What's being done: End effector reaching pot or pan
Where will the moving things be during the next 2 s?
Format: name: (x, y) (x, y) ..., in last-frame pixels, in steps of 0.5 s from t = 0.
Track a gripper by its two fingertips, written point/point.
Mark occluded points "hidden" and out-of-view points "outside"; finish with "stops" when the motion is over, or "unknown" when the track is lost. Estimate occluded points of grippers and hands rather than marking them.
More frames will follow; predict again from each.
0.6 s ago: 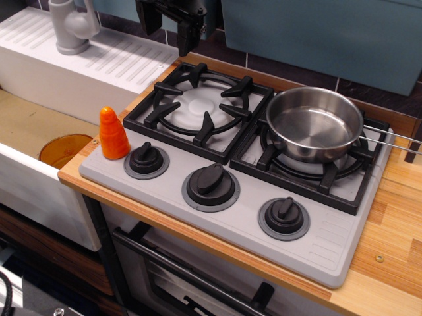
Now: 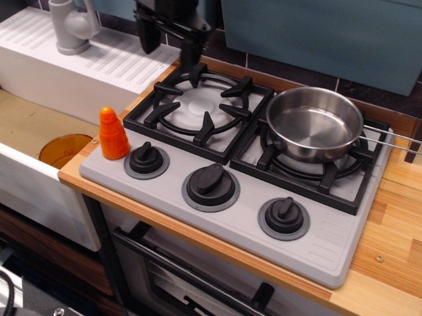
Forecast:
black robot gripper: (148, 53)/(185, 72) (174, 74)/(218, 93) (211, 90)/(261, 107) (236, 87)/(285, 103) (239, 98)/(285, 117)

